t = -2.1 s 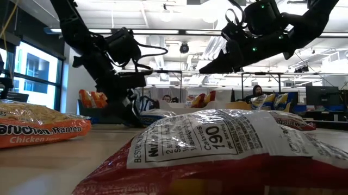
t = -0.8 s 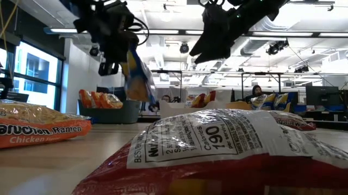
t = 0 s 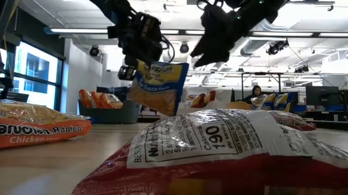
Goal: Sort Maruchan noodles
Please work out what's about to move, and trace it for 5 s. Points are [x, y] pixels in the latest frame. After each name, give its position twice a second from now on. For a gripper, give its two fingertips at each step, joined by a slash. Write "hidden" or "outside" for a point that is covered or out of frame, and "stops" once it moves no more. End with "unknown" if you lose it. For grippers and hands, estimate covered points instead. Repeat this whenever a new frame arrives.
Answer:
blue soy sauce ramen packet: [159, 87] [161, 88] [162, 88] [161, 86] [168, 80] [197, 61] [248, 71] [249, 87] [248, 97] [250, 102] [254, 107]
robot's left gripper: [148, 69]/[149, 68] [151, 69]/[151, 69] [154, 69]/[154, 68] [154, 66]/[155, 65] [145, 61]/[146, 55] [152, 29]/[152, 22] [144, 34]/[144, 28] stops
robot's right gripper: [192, 56]/[195, 66] [165, 58]/[169, 69] [156, 74]/[162, 80] [163, 80]/[164, 82] [168, 73]/[170, 75] [192, 56]/[194, 58] [246, 70]/[250, 69] [248, 87]/[252, 86] [250, 97]/[254, 96] [250, 104]/[254, 103] [251, 109]/[256, 108]

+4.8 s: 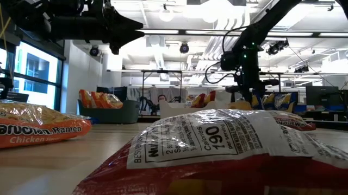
blue soy sauce ramen packet: [252, 107] [256, 107] [256, 106] [257, 106] stops
yellow plastic bin: [261, 114] [262, 114] [263, 114] [264, 114] [265, 114] stops
robot's left gripper: [145, 33]/[144, 27] [145, 33]/[144, 27] [145, 33]/[144, 27] [145, 33]/[144, 27] [145, 33]/[144, 27] [145, 33]/[144, 27] [145, 33]/[144, 27] [144, 41]/[144, 35] [144, 37]/[144, 31] stops
robot's right gripper: [251, 109]/[256, 108] [254, 109]/[263, 107] [253, 109]/[265, 105] [257, 103]/[268, 99] [260, 103]/[272, 99] [263, 103]/[276, 97] [249, 86]/[260, 81] [264, 70]/[266, 69] [295, 109]/[296, 109] [290, 116]/[290, 116] [278, 122]/[278, 122]

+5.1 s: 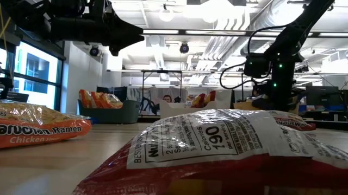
red roast beef ramen packet: [220, 161] [220, 161] [220, 161] [220, 161] [220, 161] [220, 161] [220, 161] [220, 161] [220, 161] [228, 123] [181, 124]
robot's left gripper: [144, 38]/[144, 32] [144, 38]/[144, 32] [144, 39]/[144, 33] [145, 46]/[144, 40] [149, 74]/[148, 70] [158, 76]/[156, 71] [159, 76]/[157, 71] [159, 76]/[157, 71] [158, 77]/[156, 72] [157, 76]/[155, 71] [150, 72]/[142, 67]
robot's right gripper: [277, 122]/[277, 122] [271, 121]/[271, 121] [261, 113]/[261, 113] [234, 86]/[234, 86] [237, 83]/[237, 83] [268, 110]/[268, 105] [275, 132]/[270, 118] [264, 116]/[262, 120] [237, 111]/[226, 131] [216, 127]/[215, 129] [195, 118]/[195, 118]

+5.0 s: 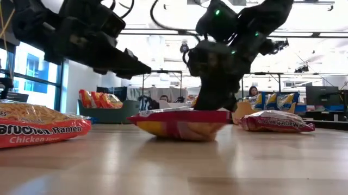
red roast beef ramen packet: [181, 124] [166, 121] [161, 119] [170, 121] [175, 122] [175, 122] [175, 123] [182, 117] [192, 108] [203, 99] [200, 92]
robot's left gripper: [150, 72]/[142, 67] [133, 105]/[122, 108] [131, 124]/[121, 132] [142, 111]/[142, 112] [171, 69]/[171, 69] [134, 119]/[134, 114] [147, 132]/[146, 129] [173, 102]/[173, 101] [197, 70]/[197, 70] [199, 66]/[199, 66] [172, 63]/[172, 58]
robot's right gripper: [195, 118]/[195, 118] [181, 109]/[181, 109] [175, 103]/[175, 103] [191, 87]/[194, 93] [190, 56]/[195, 64] [201, 75]/[207, 77] [199, 76]/[205, 77] [195, 76]/[200, 79] [203, 88]/[206, 84] [203, 90]/[204, 88] [200, 86]/[200, 86]

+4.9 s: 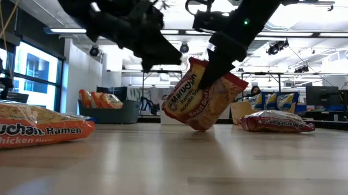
red roast beef ramen packet: [204, 95] [182, 82] [160, 26] [159, 22] [159, 31] [157, 51] [156, 57] [156, 58] [160, 56] [171, 66] [184, 86]
robot's left gripper: [181, 63]/[182, 58] [137, 74]/[136, 66] [135, 48]/[130, 38] [138, 22]/[131, 14] [137, 28]/[137, 28] [138, 44]/[138, 43] [139, 51]/[138, 50] [138, 54]/[138, 53] [140, 61]/[138, 55] [129, 54]/[129, 47] [125, 51]/[124, 44]
robot's right gripper: [201, 87]/[201, 87] [182, 74]/[182, 74] [164, 18]/[164, 18] [163, 11]/[163, 11] [174, 19]/[179, 25] [169, 21]/[173, 31] [152, 37]/[156, 49] [153, 51]/[155, 55] [156, 47]/[156, 47] [172, 59]/[172, 59] [181, 86]/[181, 86]

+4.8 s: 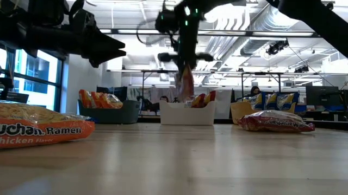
red roast beef ramen packet: [184, 83] [184, 89] [184, 95] [184, 101] [183, 105] [182, 107] [182, 107] [184, 107] [187, 107] stops
robot's left gripper: [126, 53]/[126, 47] [125, 47]/[124, 40] [125, 47]/[124, 40] [125, 46]/[123, 38] [125, 46]/[123, 38] [125, 46]/[123, 39] stops
robot's right gripper: [183, 79]/[183, 79] [184, 89]/[184, 89] [185, 93]/[185, 93] [185, 91]/[185, 91] [183, 101]/[183, 101] [179, 102]/[186, 103] [172, 97]/[181, 99] [177, 98]/[179, 98] [189, 100]/[189, 100] [189, 100]/[191, 100] [178, 84]/[186, 84]

